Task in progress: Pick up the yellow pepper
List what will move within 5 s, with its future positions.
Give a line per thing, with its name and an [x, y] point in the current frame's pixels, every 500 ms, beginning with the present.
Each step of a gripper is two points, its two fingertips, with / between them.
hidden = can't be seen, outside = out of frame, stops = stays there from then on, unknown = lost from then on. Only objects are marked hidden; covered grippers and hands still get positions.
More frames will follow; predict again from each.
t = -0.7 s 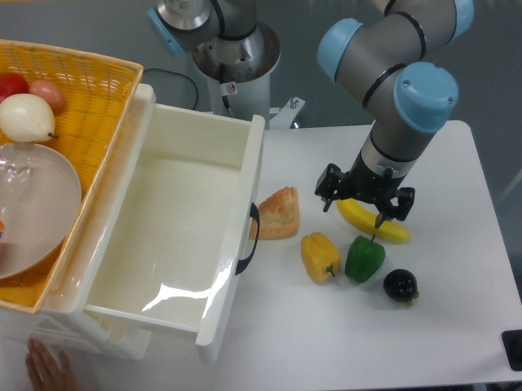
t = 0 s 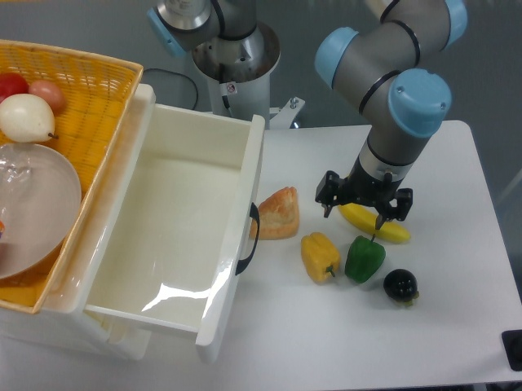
yellow bell pepper: [320, 257] [320, 257] [320, 257] [320, 257] [320, 257] [320, 257] [319, 258] [319, 258] [323, 258] [333, 256] [345, 246]
gripper: [375, 225]/[328, 211] [377, 231]/[331, 229] [368, 233]/[326, 240] [354, 229]/[313, 237] [338, 244]/[298, 252] [341, 251]/[301, 259] [337, 259]/[297, 266] [339, 256]/[299, 263] [323, 260]/[315, 262] [336, 257]/[330, 257] [352, 250]/[346, 249]

